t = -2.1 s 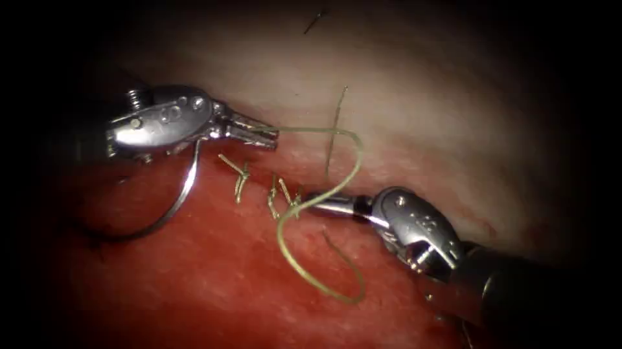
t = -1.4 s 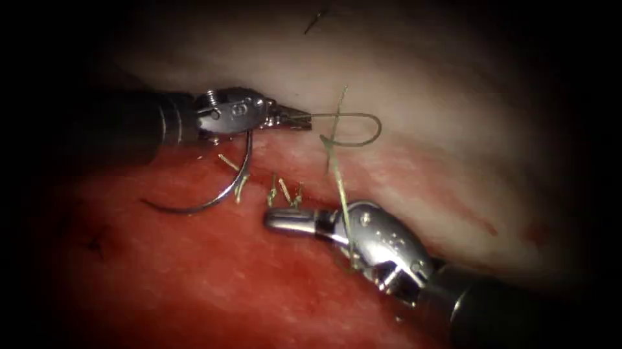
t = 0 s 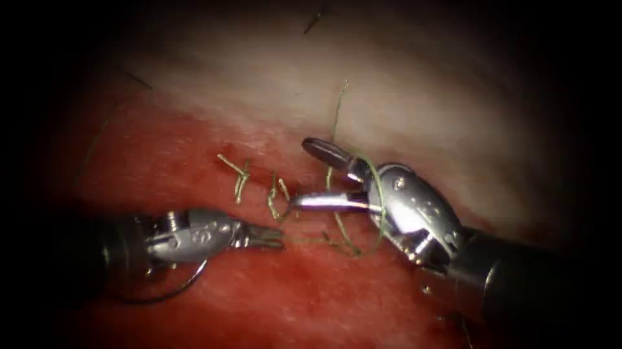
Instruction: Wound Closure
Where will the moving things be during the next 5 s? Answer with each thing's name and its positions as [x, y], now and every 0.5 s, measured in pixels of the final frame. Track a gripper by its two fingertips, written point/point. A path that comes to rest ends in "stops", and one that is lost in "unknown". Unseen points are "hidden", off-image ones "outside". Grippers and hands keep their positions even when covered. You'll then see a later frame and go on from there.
green suture thread: [340, 208] [342, 229] [347, 234] [346, 209] [343, 177] [341, 169] [339, 182] [340, 187] [343, 186] [345, 184] [345, 175]
curved suture needle: [165, 289] [153, 327] [143, 338] [151, 283] [164, 213] [174, 193] [175, 221] [173, 241] [173, 251] [173, 260] [169, 252]
left gripper: [284, 234]/[284, 244] [261, 274]/[261, 285] [267, 281]/[267, 294] [279, 216]/[279, 229] [291, 135]/[291, 149] [295, 118]/[295, 130] [293, 160]/[293, 170] [293, 186]/[293, 195] [295, 193]/[294, 203] [297, 200]/[296, 211] [294, 191]/[293, 201]
right gripper: [303, 143]/[291, 203] [316, 129]/[297, 184] [308, 142]/[291, 195] [301, 157]/[285, 211] [296, 172]/[280, 226] [293, 174]/[276, 232] [297, 162]/[279, 222] [311, 149]/[291, 202] [330, 138]/[305, 180] [348, 128]/[320, 159] [349, 116]/[320, 141]

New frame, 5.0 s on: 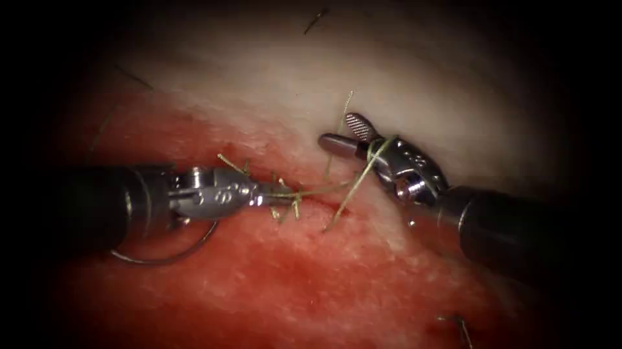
green suture thread: [345, 175] [342, 174] [328, 141] [323, 131] [328, 133] [323, 143] [322, 155] [326, 155] [330, 155] [327, 161] [325, 186]
curved suture needle: [169, 252] [161, 246] [136, 124] [210, 39] [199, 12] hidden hidden hidden [199, 11] [159, 82] [135, 156]
left gripper: [294, 191]/[293, 201] [282, 182]/[281, 192] [248, 67]/[246, 76] outside outside outside outside outside outside outside [250, 97]/[247, 106]
right gripper: [349, 116]/[320, 141] [328, 122]/[323, 128] [336, 147]/[332, 154] [324, 205]/[320, 211] [320, 236]/[316, 243] [315, 260]/[312, 266] [313, 287]/[309, 294] [310, 293]/[305, 302] [306, 299]/[301, 310] [310, 287]/[288, 332] [322, 266]/[304, 314]

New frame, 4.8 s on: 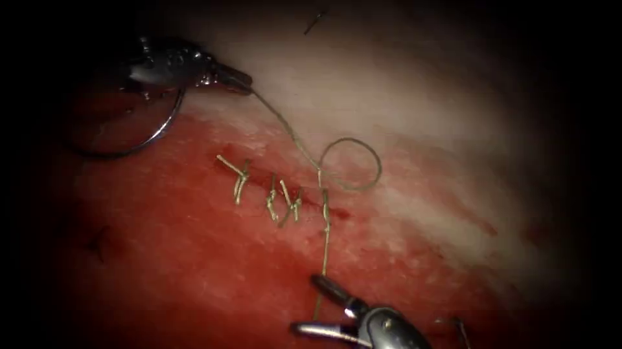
green suture thread: [325, 177] [327, 198] [329, 210] [331, 209] [332, 206] [330, 214] [327, 221] [321, 226] [311, 232] [320, 237] [313, 240]
curved suture needle: [136, 141] [132, 178] [150, 205] [173, 209] [190, 196] [196, 189] [193, 192] [173, 229] [142, 287] hidden hidden
left gripper: [253, 81]/[250, 91] [246, 119]/[243, 129] [265, 153]/[262, 163] [283, 164]/[281, 173] [295, 151]/[293, 159] [297, 148]/[295, 156] [291, 152]/[289, 161] [272, 187]/[270, 196] [245, 243]/[243, 253] [207, 323]/[205, 331] outside
right gripper: [313, 279]/[293, 328] [336, 247]/[322, 295] [328, 209]/[323, 228] [320, 191]/[322, 202] [309, 217]/[321, 243] [297, 248]/[322, 283] [292, 269]/[326, 304] [297, 259]/[321, 284] [304, 234]/[311, 246] [334, 187]/[337, 196] [331, 162]/[333, 169]

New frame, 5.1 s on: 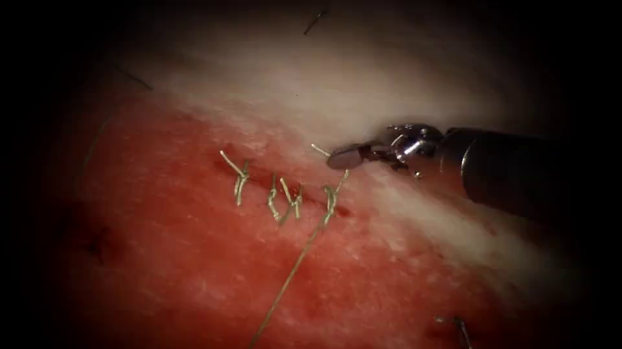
green suture thread: [310, 240] [303, 240] [296, 242] [301, 238] [306, 235] [305, 235] [313, 207] [316, 204] [336, 175] [344, 166] [343, 175]
curved suture needle: hidden hidden hidden hidden hidden hidden [87, 315] [94, 300] [131, 255] [161, 231] [182, 228]
left gripper: outside outside outside outside outside [189, 321]/[188, 335] [209, 270]/[208, 284] [215, 256]/[214, 269] [248, 192]/[247, 205] [277, 166]/[276, 178] [299, 174]/[298, 184]
right gripper: [328, 158]/[330, 165] [328, 155]/[330, 162] [332, 155]/[334, 163] [343, 143]/[341, 157] [367, 130]/[360, 159] [391, 138]/[387, 183] [386, 142]/[377, 194] [324, 130]/[322, 146] [300, 165]/[299, 174] [294, 171]/[290, 191] [294, 149]/[286, 189]

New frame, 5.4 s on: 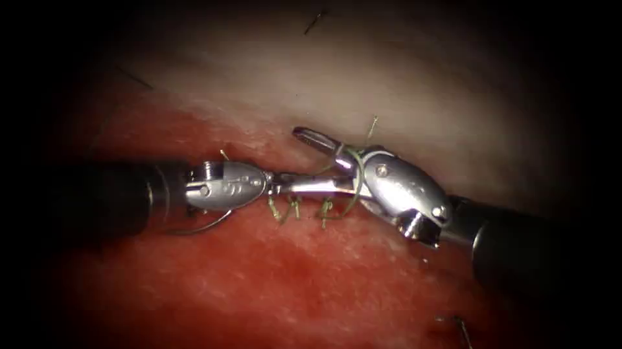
green suture thread: [342, 182] [342, 174] [343, 177] [343, 182] [343, 184] [339, 176] [335, 168] [334, 161] [337, 156] [343, 141] [338, 138]
curved suture needle: [199, 225] [194, 247] [192, 252] [192, 254] [191, 251] [182, 232] [173, 212] [183, 175] [222, 111] [248, 68] [260, 44]
left gripper: [316, 179]/[316, 189] [311, 200]/[311, 211] [310, 202]/[310, 213] [310, 200]/[310, 211] [308, 194]/[308, 205] [296, 174]/[296, 184] [285, 154]/[285, 164] [290, 119]/[290, 128] [319, 62]/[319, 70] [339, 17]/[338, 25] outside
right gripper: [294, 131]/[283, 187] [323, 106]/[294, 150] [343, 117]/[314, 150] [361, 137]/[335, 159] [373, 154]/[352, 166] [362, 156]/[347, 166] [351, 158]/[342, 167] [339, 169]/[334, 177] [326, 193]/[321, 202] [319, 223]/[315, 231] [312, 244]/[308, 251]

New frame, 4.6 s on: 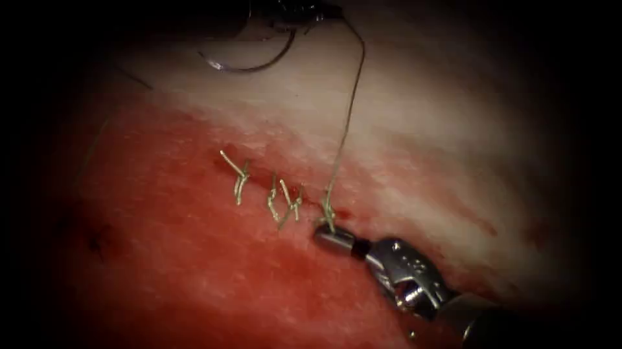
green suture thread: [344, 138] [336, 138] [343, 134] [350, 131] [357, 128] [351, 133] [345, 138] [335, 139] [324, 136] [319, 137] [317, 136]
curved suture needle: [253, 61] [262, 40] [279, 28] [295, 16] [311, 4] hidden hidden hidden [249, 28] [251, 33] [255, 34]
right gripper: [318, 229]/[314, 238] [310, 247]/[307, 255] [315, 240]/[311, 248] [319, 232]/[316, 240] [324, 225]/[320, 233] [312, 238]/[304, 262] [301, 252]/[288, 292] [321, 241]/[304, 291] [363, 192]/[343, 238] [349, 153]/[329, 192] [325, 143]/[305, 179]

